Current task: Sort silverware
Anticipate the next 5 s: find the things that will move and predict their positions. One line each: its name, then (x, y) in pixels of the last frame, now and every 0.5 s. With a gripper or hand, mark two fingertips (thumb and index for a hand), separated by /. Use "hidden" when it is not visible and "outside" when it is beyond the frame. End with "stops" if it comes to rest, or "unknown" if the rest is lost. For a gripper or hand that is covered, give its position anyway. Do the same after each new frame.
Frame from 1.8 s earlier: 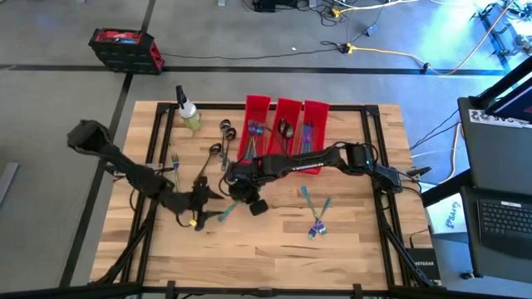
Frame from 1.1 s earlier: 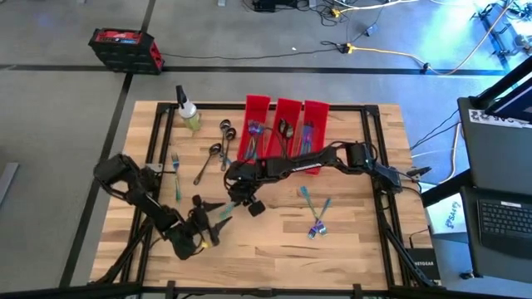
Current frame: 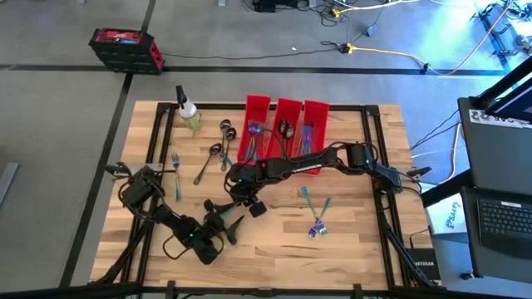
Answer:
robot's left gripper: (235, 203)/(243, 215) (235, 200)/(243, 210) (225, 198)/(233, 208) (220, 201)/(227, 211) (225, 204)/(232, 214) (228, 204)/(235, 215) (228, 204)/(234, 214) (227, 203)/(234, 213) (227, 203)/(233, 212) (228, 206)/(232, 211) (229, 207)/(231, 210)

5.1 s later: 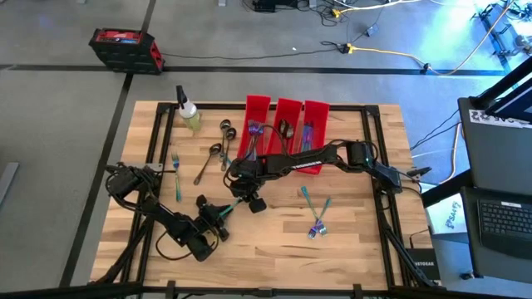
robot's right gripper: (238, 201)/(236, 197) (232, 200)/(230, 196) (230, 206)/(228, 202) (234, 204)/(231, 200) (236, 192)/(234, 188) (234, 203)/(229, 192) (236, 208)/(232, 199) (238, 213)/(236, 205) (240, 212)/(239, 207) stops

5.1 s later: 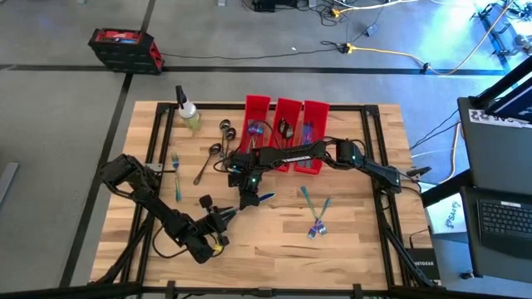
iridescent knife: (249, 203) (249, 200) (262, 190) (282, 167) (304, 145) (308, 139) (310, 127) (311, 124) (311, 128) (310, 133) (307, 139)
human hand: outside outside outside outside outside outside (339, 292)/(331, 280) (340, 287)/(330, 266) (337, 285)/(325, 258) (332, 287)/(317, 260) (323, 291)/(309, 266)
robot's left gripper: (234, 208)/(236, 213) (228, 205)/(233, 216) (226, 202)/(232, 214) (226, 199)/(231, 210) (226, 191)/(231, 202) (220, 176)/(227, 186) (220, 172)/(227, 181) (220, 171)/(228, 180) (221, 172)/(228, 181) (221, 179)/(227, 189) (221, 180)/(227, 190)
robot's right gripper: (240, 210)/(240, 210) (242, 203)/(242, 203) (255, 196)/(255, 196) (274, 173)/(274, 173) (297, 152)/(297, 152) (304, 145)/(304, 145) (308, 133)/(308, 133) (311, 121)/(311, 121) (312, 130)/(311, 130) (311, 132)/(310, 132) (310, 137)/(310, 137)

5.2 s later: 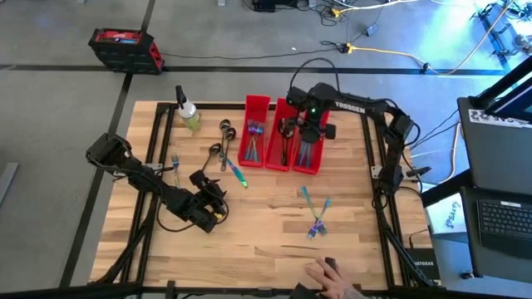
human hand: (319, 293)/(305, 269) (305, 292)/(311, 267) outside outside outside outside outside outside outside outside outside
robot's right gripper: (306, 142)/(305, 142) (304, 144)/(304, 144) (302, 143)/(302, 143) (299, 143)/(299, 143) (300, 144)/(300, 144) (303, 145)/(299, 144) (302, 143)/(298, 141) (281, 162)/(281, 161) (270, 190)/(269, 189) (283, 223)/(283, 223) (280, 224)/(281, 223)

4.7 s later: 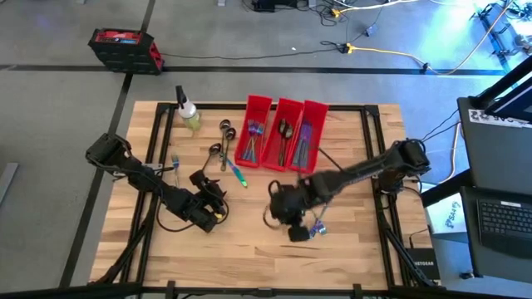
iridescent fork: (319, 219) (319, 219) (319, 219) (319, 219) (319, 219) (318, 218) (314, 218) (308, 217) (300, 214) (288, 214) (283, 201)
robot's left gripper: (221, 181)/(227, 191) (241, 196)/(246, 207) (263, 188)/(266, 199) (275, 203)/(276, 214) (275, 214)/(272, 227) (276, 211)/(273, 224) (277, 205)/(276, 217) (280, 194)/(281, 205) (283, 194)/(283, 208) (284, 197)/(282, 213) (283, 192)/(280, 208)
robot's right gripper: (282, 224)/(282, 223) (285, 230)/(286, 228) (310, 239)/(313, 228) (310, 244)/(312, 233) (308, 236)/(310, 227) (309, 231)/(309, 231) (303, 235)/(303, 235) (307, 219)/(307, 219) (306, 215)/(306, 215) (297, 219)/(297, 219) (291, 205)/(291, 205)

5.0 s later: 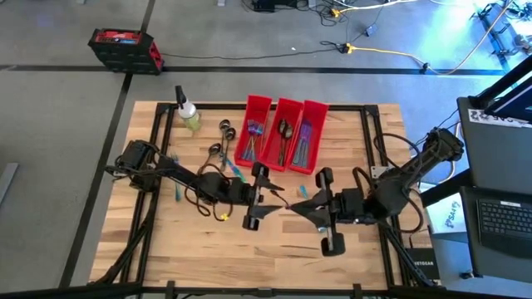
iridescent fork: (283, 201) (283, 198) (283, 198) (284, 198) (290, 198) (293, 191) (296, 174) (294, 170) (295, 132) (279, 109) (264, 114)
robot's left gripper: (283, 192)/(280, 208) (280, 186)/(278, 200) (281, 188)/(279, 197) (282, 189)/(281, 197) (280, 197)/(280, 198) (283, 193)/(283, 193) (284, 181)/(284, 181) (282, 173)/(282, 173) (288, 133)/(288, 133) (277, 106)/(277, 106) (260, 123)/(260, 123)
robot's right gripper: (291, 205)/(291, 205) (290, 202)/(290, 202) (291, 202)/(291, 202) (292, 202)/(292, 202) (291, 198)/(291, 198) (289, 202)/(289, 192) (298, 196)/(303, 170) (302, 159)/(321, 141) (307, 166)/(323, 150) (317, 170)/(331, 153) (326, 157)/(340, 141)

